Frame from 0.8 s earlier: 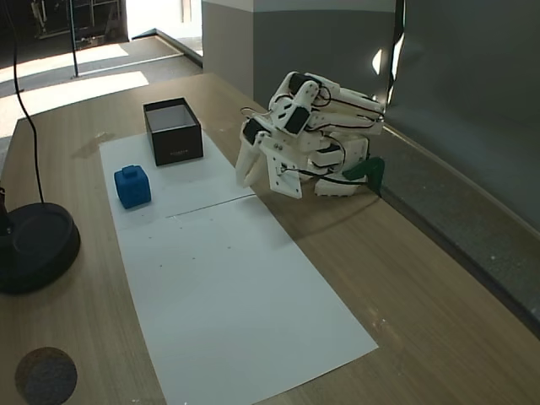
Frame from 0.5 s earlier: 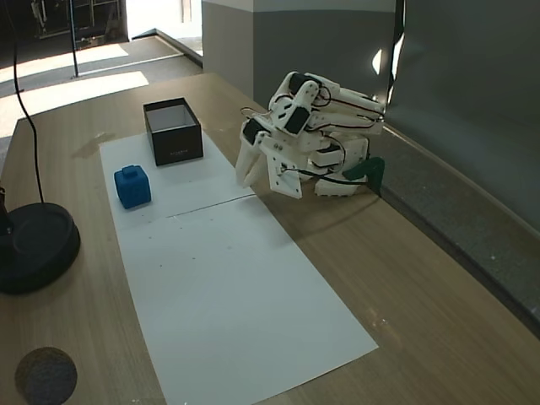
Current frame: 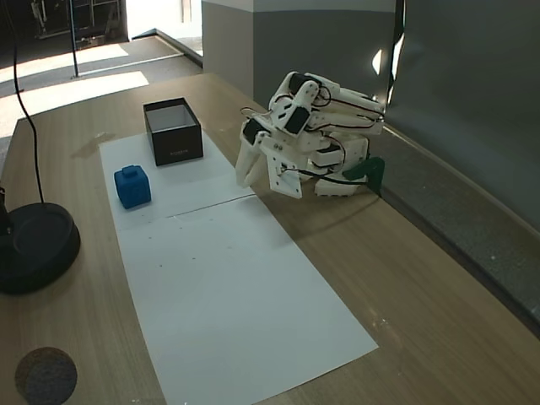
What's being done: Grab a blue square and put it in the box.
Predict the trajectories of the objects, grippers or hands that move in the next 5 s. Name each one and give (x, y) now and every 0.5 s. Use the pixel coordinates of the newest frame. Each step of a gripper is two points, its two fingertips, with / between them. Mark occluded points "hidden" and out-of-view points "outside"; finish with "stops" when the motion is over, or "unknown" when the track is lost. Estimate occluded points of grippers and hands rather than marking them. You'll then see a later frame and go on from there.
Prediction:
blue block: (132, 186) (132, 186) (132, 186) (132, 186) (129, 149) (126, 112) (127, 86) (144, 100) (162, 114) (175, 125) (175, 125)
gripper: (243, 187)/(243, 187) (218, 170)/(214, 167) (198, 119)/(177, 94) (161, 148)/(119, 145) (143, 177)/(105, 178) (140, 186)/(121, 187) (143, 64)/(130, 54) (175, 92)/(164, 85) (180, 113)/(162, 104) (147, 43)/(147, 42) outside

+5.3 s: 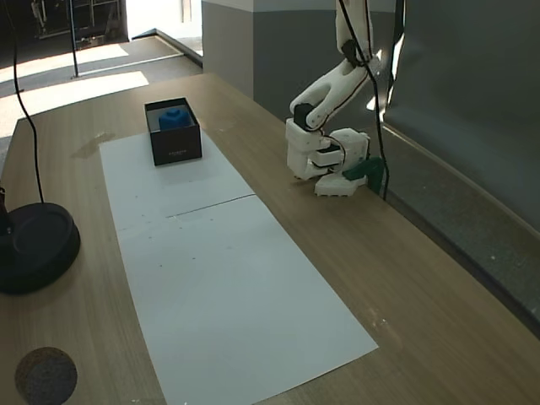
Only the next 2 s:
gripper: outside (250, 50)/(250, 50) (210, 108)/(210, 108) (212, 169)/(212, 169) (239, 183)/(239, 183)

